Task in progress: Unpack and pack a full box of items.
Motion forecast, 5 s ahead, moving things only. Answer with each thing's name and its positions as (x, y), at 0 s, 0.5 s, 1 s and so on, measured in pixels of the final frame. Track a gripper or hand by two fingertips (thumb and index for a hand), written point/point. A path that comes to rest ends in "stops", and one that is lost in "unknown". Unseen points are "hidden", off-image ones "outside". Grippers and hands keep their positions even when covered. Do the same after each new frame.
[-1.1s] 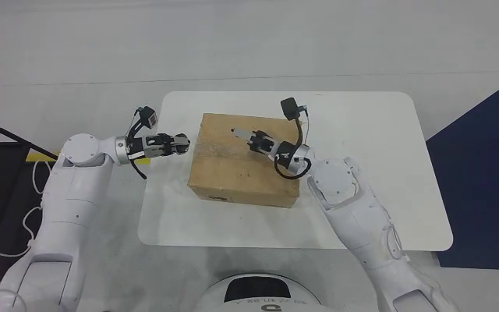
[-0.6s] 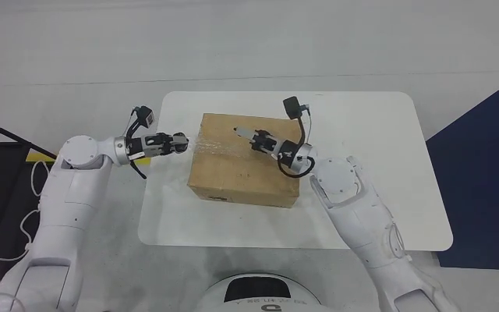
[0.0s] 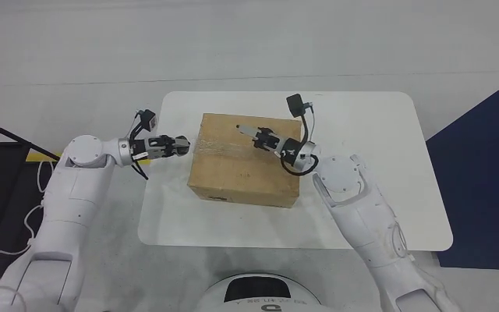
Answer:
robot's left gripper: (190, 142)/(190, 142) (194, 145)/(194, 144) (192, 152)/(195, 142) (167, 129)/(164, 114) (212, 138)/(212, 131) (214, 139)/(214, 125) stops
robot's right gripper: (237, 126)/(255, 134) (240, 124)/(257, 133) (240, 124)/(257, 132) (242, 125)/(256, 132) (260, 127)/(266, 132) (312, 134)/(305, 146) (300, 132)/(295, 145) (295, 136)/(290, 146) (277, 133)/(278, 148) (265, 133)/(267, 149) (243, 133)/(251, 150)

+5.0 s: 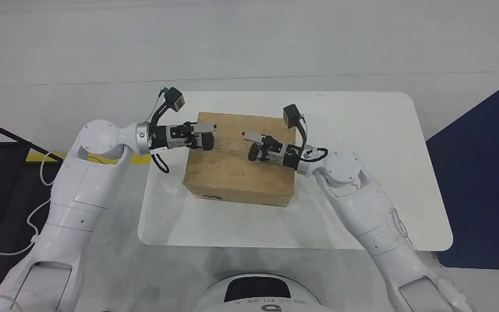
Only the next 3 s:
robot's left gripper: (213, 139)/(213, 125) (215, 138)/(213, 121) (225, 138)/(226, 119) (238, 142)/(244, 123) (238, 146)/(244, 124) (213, 140)/(210, 116) (184, 139)/(172, 114)
robot's right gripper: (243, 133)/(251, 150) (242, 130)/(248, 147) (261, 127)/(261, 141) (258, 133)/(262, 149) (261, 133)/(263, 148) (261, 132)/(263, 147) (261, 128)/(264, 144)

